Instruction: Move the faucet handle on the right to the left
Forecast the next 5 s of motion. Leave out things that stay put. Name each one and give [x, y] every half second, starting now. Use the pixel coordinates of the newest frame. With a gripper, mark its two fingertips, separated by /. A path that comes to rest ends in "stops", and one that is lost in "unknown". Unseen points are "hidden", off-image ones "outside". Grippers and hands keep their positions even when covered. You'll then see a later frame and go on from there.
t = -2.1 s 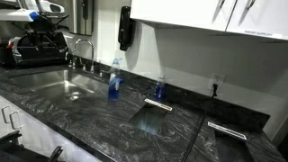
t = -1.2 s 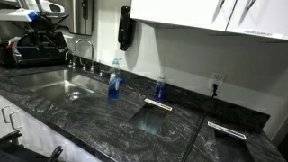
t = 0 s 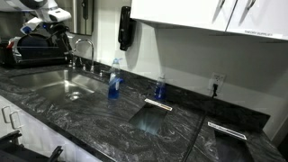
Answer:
gripper: [69, 56]/[70, 49] [74, 54]/[76, 47] [73, 53]/[76, 46] [74, 53]/[76, 46] [80, 54]/[83, 47] [94, 59]/[97, 52] [98, 61]/[100, 54] [102, 63]/[105, 56] [102, 64]/[106, 57] [101, 67]/[105, 60] [101, 68]/[105, 61]

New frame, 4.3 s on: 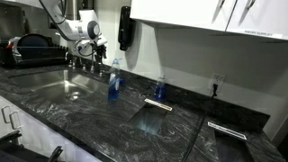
gripper: [102, 65]/[105, 58] [101, 67]/[105, 61] [102, 68]/[106, 61] [102, 68]/[106, 61] [101, 68]/[105, 61] [103, 69]/[106, 62] [108, 69]/[110, 62] [110, 71]/[113, 64] [110, 73]/[112, 68] [112, 70]/[112, 69] [112, 70]/[112, 69]

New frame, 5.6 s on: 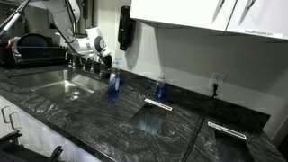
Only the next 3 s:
gripper: [111, 71]/[111, 69] [110, 71]/[111, 69] [109, 71]/[110, 69] [109, 71]/[110, 69] [98, 73]/[100, 68] [89, 75]/[91, 68] [93, 75]/[97, 68]

